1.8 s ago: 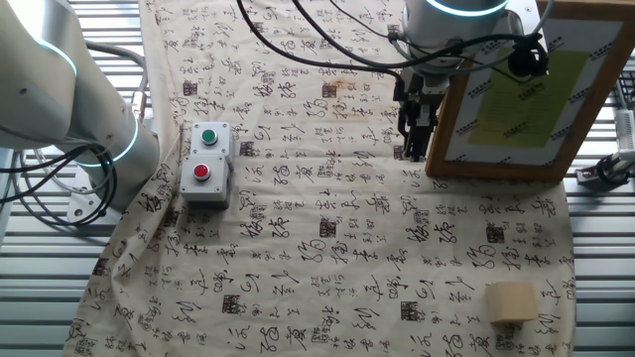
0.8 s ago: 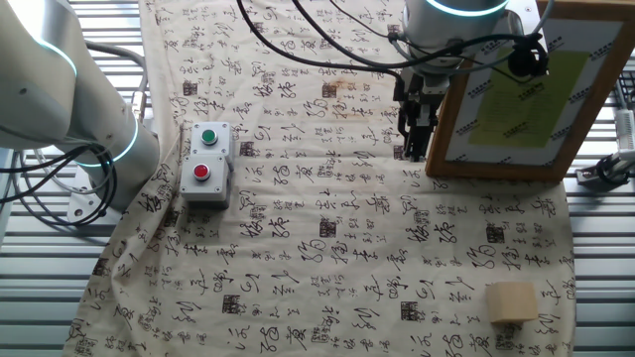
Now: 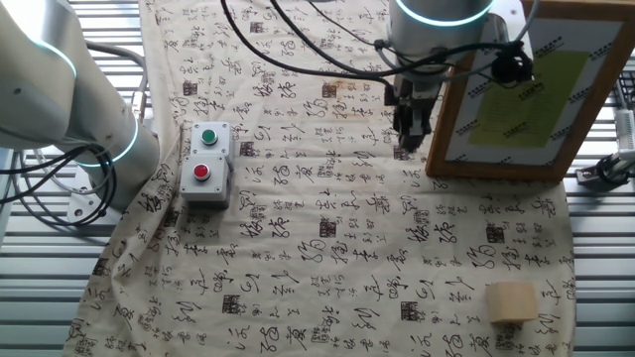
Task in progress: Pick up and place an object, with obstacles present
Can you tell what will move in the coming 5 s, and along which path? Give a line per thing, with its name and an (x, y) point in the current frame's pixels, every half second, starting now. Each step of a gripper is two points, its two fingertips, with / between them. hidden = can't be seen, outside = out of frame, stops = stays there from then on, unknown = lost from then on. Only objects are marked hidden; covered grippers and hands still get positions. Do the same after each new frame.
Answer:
gripper: (401, 110)/(405, 147) (404, 125)/(405, 135) (404, 129)/(404, 129) (403, 127)/(403, 127) (407, 148)/(407, 148) (444, 180)/(444, 180) (476, 220)/(476, 220) (491, 250)/(491, 250) (496, 255)/(496, 255) stops

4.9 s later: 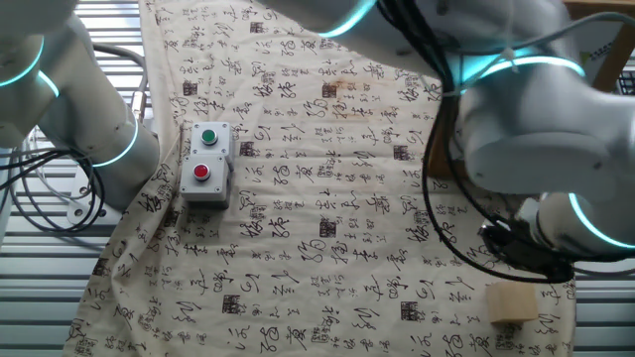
gripper: (496, 255)/(496, 255) (496, 255)/(496, 255) (494, 255)/(494, 255) (498, 260)/(498, 260) (514, 268)/(514, 268) (519, 281)/(519, 281) (520, 293)/(520, 293) (525, 299)/(525, 299) (526, 299)/(526, 299) (521, 296)/(533, 298) (496, 291)/(548, 297)

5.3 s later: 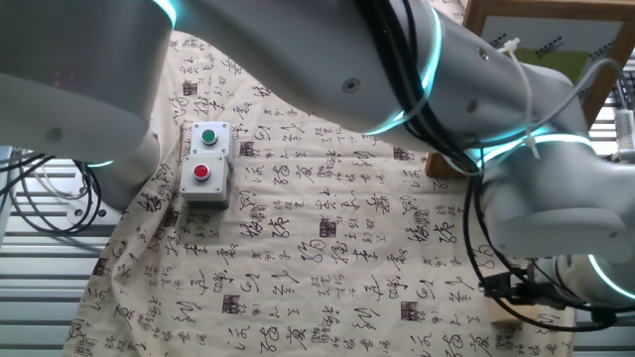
wooden cube block: (512, 302) (512, 302) (512, 302) (513, 303) (514, 303) (516, 300) (516, 293) (511, 288) (494, 278) (475, 268) (471, 266)
gripper: (490, 289)/(551, 296) (493, 293)/(543, 298) (493, 295)/(540, 300) (493, 296)/(539, 301) (498, 295)/(532, 301) (499, 291)/(534, 300) (502, 280)/(536, 297) (499, 269)/(529, 294) (480, 254)/(504, 285) (468, 246)/(484, 280) (469, 245)/(480, 280)

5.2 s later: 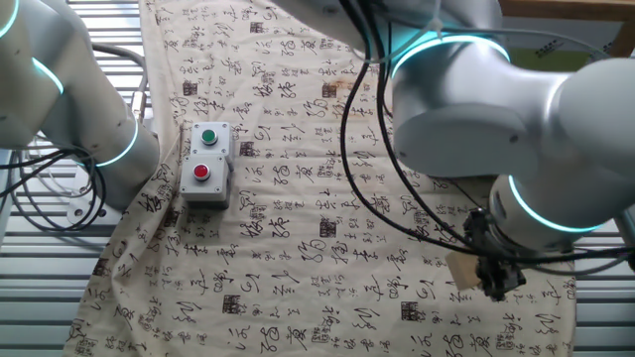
wooden cube block: (471, 266) (469, 268) (469, 268) (438, 254) (409, 206) (394, 159) (381, 124) (387, 94) (394, 79) (398, 71) (400, 63)
gripper: (470, 245)/(481, 280) (466, 247)/(482, 280) (466, 247)/(484, 280) (440, 239)/(454, 273) (410, 188)/(418, 220) (394, 140)/(399, 168) (381, 104)/(381, 130) (388, 75)/(388, 101) (396, 60)/(394, 85) (398, 54)/(397, 79) (402, 45)/(401, 69)

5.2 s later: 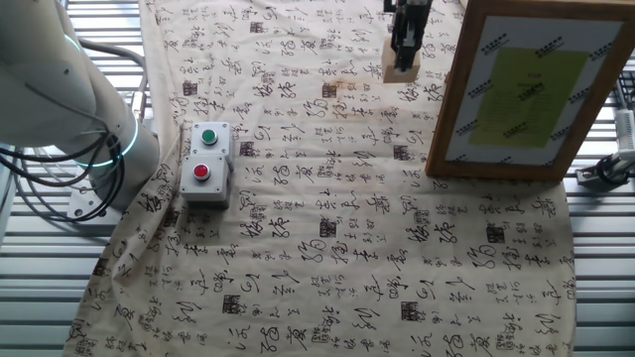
wooden cube block: (401, 60) (403, 60) (401, 62) (400, 60) (402, 49) (396, 33) (397, 21) (394, 17) (391, 17) (391, 18) (390, 22)
gripper: (400, 44)/(399, 69) (400, 44)/(403, 69) (397, 45)/(406, 69) (396, 45)/(406, 68) (400, 30)/(408, 53) (390, 19)/(396, 41) (394, 5)/(399, 26) (391, 3)/(394, 24) (390, 2)/(391, 23) stops

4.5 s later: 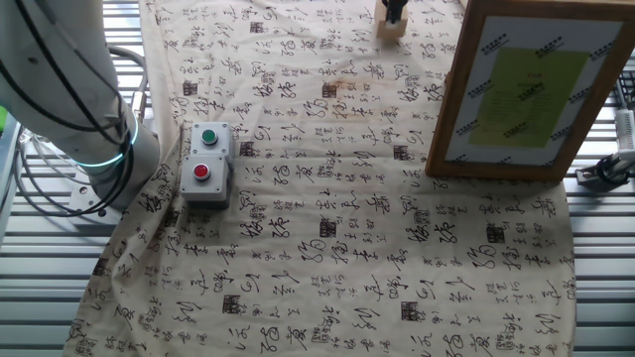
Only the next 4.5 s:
gripper: (390, 4)/(390, 24) (389, 7)/(389, 27) (389, 9)/(389, 29) (389, 10)/(390, 29) (388, 6)/(390, 31) outside/(391, 24) outside/(388, 7) outside/(394, 11) outside/(388, 15) outside/(392, 14)

